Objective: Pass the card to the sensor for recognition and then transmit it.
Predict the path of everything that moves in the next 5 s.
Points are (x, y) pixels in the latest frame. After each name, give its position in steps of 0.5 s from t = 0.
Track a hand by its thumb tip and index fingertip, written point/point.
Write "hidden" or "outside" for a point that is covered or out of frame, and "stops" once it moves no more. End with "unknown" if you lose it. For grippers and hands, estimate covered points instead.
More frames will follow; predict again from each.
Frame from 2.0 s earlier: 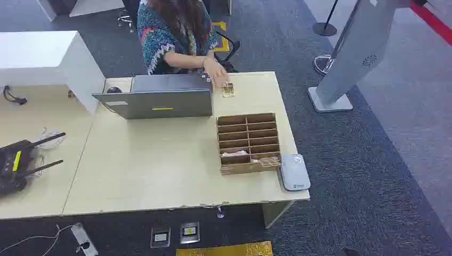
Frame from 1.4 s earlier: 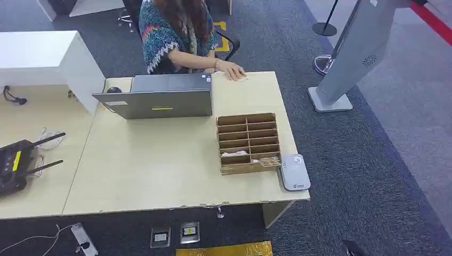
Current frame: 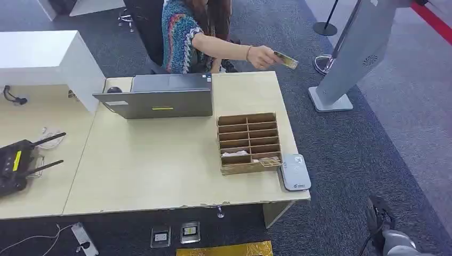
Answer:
gold printed card: (285, 60) (277, 57) (275, 52) (273, 49) (274, 66) (272, 74) (271, 76) (274, 68) (281, 72) (302, 103) (314, 121)
robot hand: (369, 198)/(381, 202) (424, 134)/(451, 139) outside (359, 47)/(378, 0) (274, 85)/(270, 40) (268, 84)/(264, 43) (267, 79)/(263, 46) (273, 70)/(271, 52) (282, 74)/(280, 64) (302, 106)/(301, 96) (314, 125)/(313, 114)
human hand on the left: (276, 54)/(282, 61) (268, 56)/(266, 61) (263, 53)/(259, 58) (263, 52)/(258, 56) (263, 64)/(259, 69) (262, 74)/(258, 80) (264, 77)/(261, 83) (270, 70)/(269, 76) (255, 64)/(255, 69) (224, 67)/(223, 71) (215, 69)/(214, 72)

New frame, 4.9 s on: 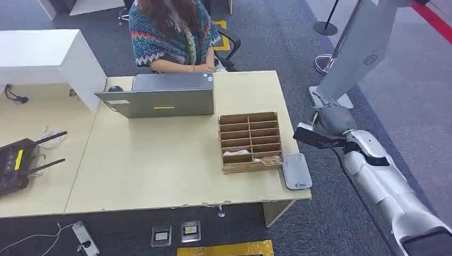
gold printed card: (314, 120) (312, 127) (307, 140) (303, 146) (302, 147) (303, 149) (303, 150) (303, 136) (289, 85) (266, 16) (257, 41)
robot hand: (314, 124)/(313, 113) (313, 131)/(312, 120) (307, 143)/(307, 132) (304, 149)/(303, 138) (303, 150)/(302, 139) (304, 152)/(302, 141) (304, 153)/(301, 143) (304, 139)/(301, 129) (291, 89)/(287, 78) (268, 20)/(263, 10) (259, 43)/(256, 34)
human hand on the left: (215, 69)/(214, 72) (215, 69)/(215, 72) (216, 69)/(215, 72) (216, 69)/(215, 72) (216, 69)/(215, 72) (216, 69)/(215, 73) (216, 69)/(215, 73) (216, 69)/(215, 73) (218, 57)/(220, 56) (222, 36)/(228, 29) (251, 45)/(254, 40)

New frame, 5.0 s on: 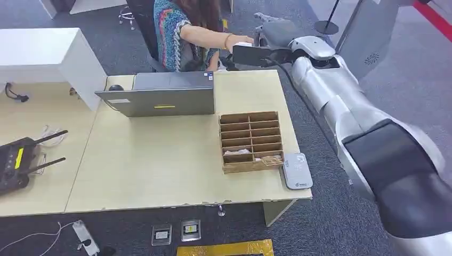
gold printed card: (257, 41) (260, 50) (262, 81) (253, 85) (245, 89) (236, 93) stops
robot hand: (259, 43)/(256, 34) (263, 53)/(259, 43) (265, 68)/(266, 41) (271, 78)/(278, 46) (277, 88)/(290, 50) (283, 98)/(302, 55) (286, 117)/(302, 70) (282, 149)/(289, 101) (282, 166)/(282, 127) (279, 179)/(276, 140) (274, 178)/(271, 139)
human hand on the left: (251, 45)/(254, 40) (258, 54)/(260, 60) (261, 76)/(261, 84) (228, 53)/(229, 60) (195, 31)/(198, 36) (162, 8)/(167, 11) (155, 8)/(160, 11) (153, 5)/(151, 2) (158, 9)/(151, 1) (160, 8)/(151, 1) (162, 7)/(153, 1)

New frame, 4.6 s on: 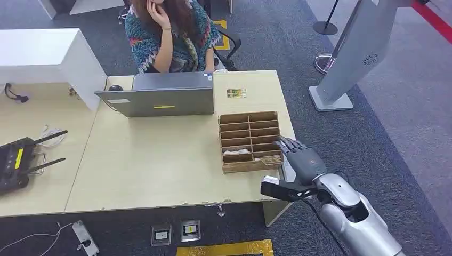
robot hand: (278, 181)/(275, 142) (273, 177)/(270, 138) (269, 173)/(266, 134) (262, 174)/(259, 136) (264, 172)/(263, 134) (268, 168)/(265, 128) (267, 169)/(263, 128) (266, 173)/(263, 133) (265, 176)/(263, 138) (265, 177)/(262, 140) (267, 174)/(265, 141)

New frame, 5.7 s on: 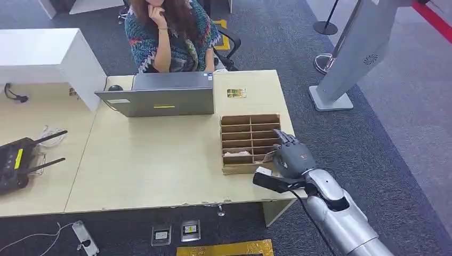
tan patterned card: (270, 156) (270, 156) (272, 128) (265, 71) (254, 26) (240, 47) (240, 51) (244, 58) (255, 90) (253, 99) (250, 91)
wooden slotted organizer box: (251, 144) (251, 144) (251, 143) (251, 142) (251, 142) (251, 142) (251, 142) (251, 142) (251, 142) (252, 141) (252, 130)
robot hand: (274, 159)/(273, 149) (274, 159)/(273, 149) (276, 126)/(273, 120) (269, 69)/(265, 63) (257, 24)/(254, 18) (243, 47)/(239, 39) (243, 50)/(240, 42) (248, 57)/(245, 50) (244, 62)/(247, 30) outside outside
human hand on the left: (159, 9)/(164, 11) (160, 9)/(166, 11) (163, 8)/(170, 7) (171, 9)/(177, 8) (191, 18)/(195, 16) (235, 49)/(240, 45) (238, 51)/(241, 48) (243, 57)/(244, 64) (251, 89)/(254, 98) (249, 98)/(251, 108) (246, 89)/(248, 99)

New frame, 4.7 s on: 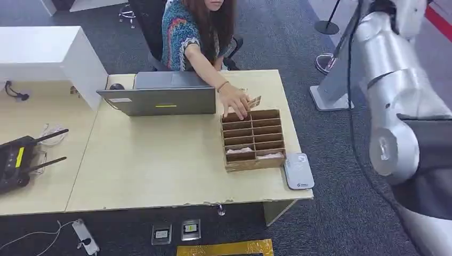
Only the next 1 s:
tan patterned card: (252, 103) (248, 82) (244, 61)
wooden slotted organizer box: (253, 140) (251, 124) (250, 108)
human hand on the left: (249, 101)/(249, 112) (244, 81)/(246, 91) (240, 61)/(244, 70)

